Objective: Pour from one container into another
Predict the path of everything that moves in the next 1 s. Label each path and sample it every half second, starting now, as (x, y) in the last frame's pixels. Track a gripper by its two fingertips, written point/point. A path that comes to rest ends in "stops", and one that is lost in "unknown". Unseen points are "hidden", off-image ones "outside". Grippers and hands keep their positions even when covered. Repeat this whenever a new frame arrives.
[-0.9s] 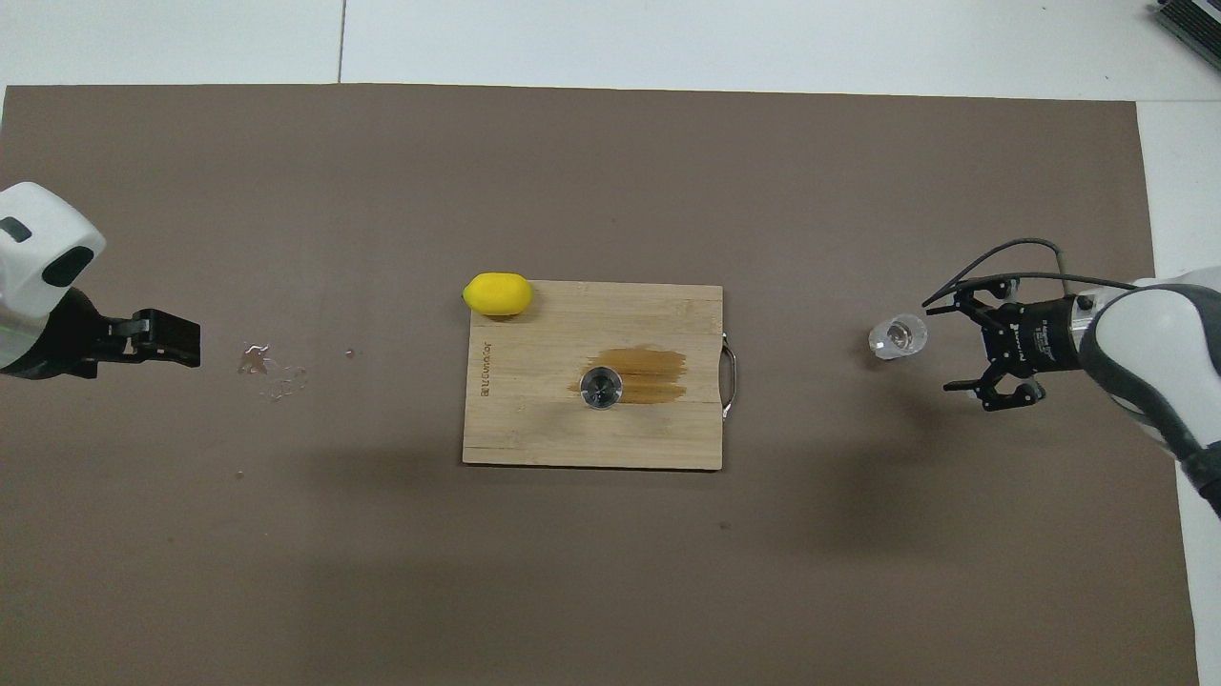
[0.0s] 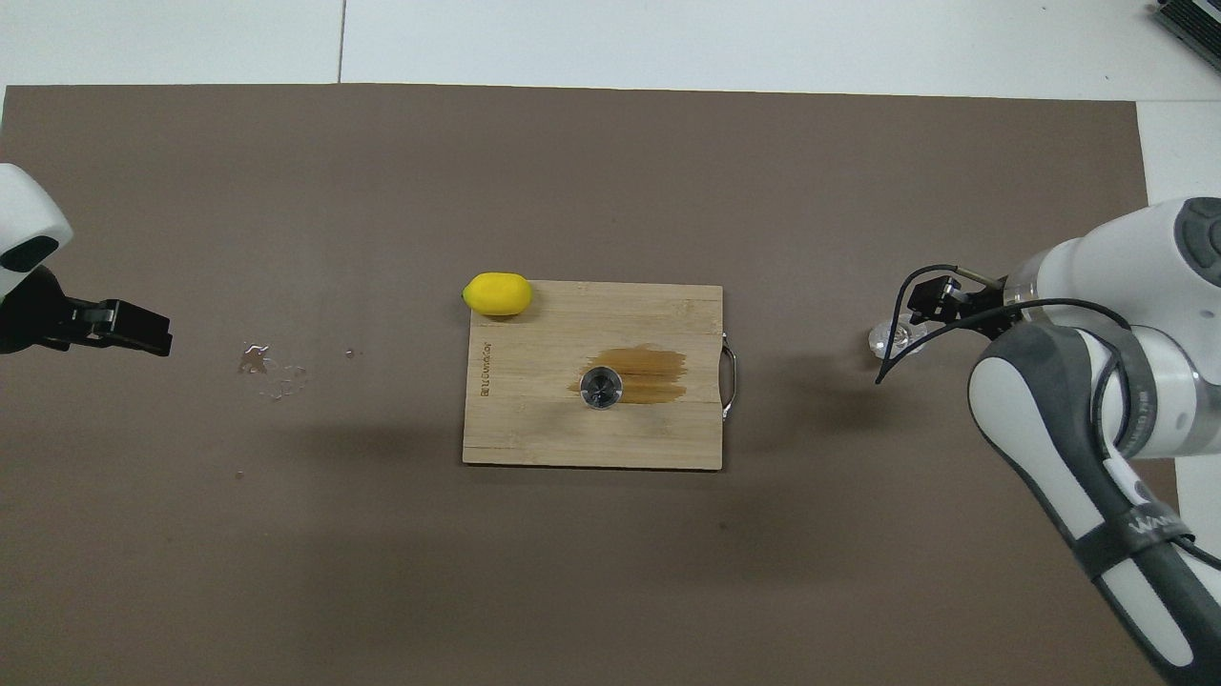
robot's right gripper: (1001, 342)/(929, 311) (1080, 314)/(992, 282) (1125, 323)/(1026, 291)

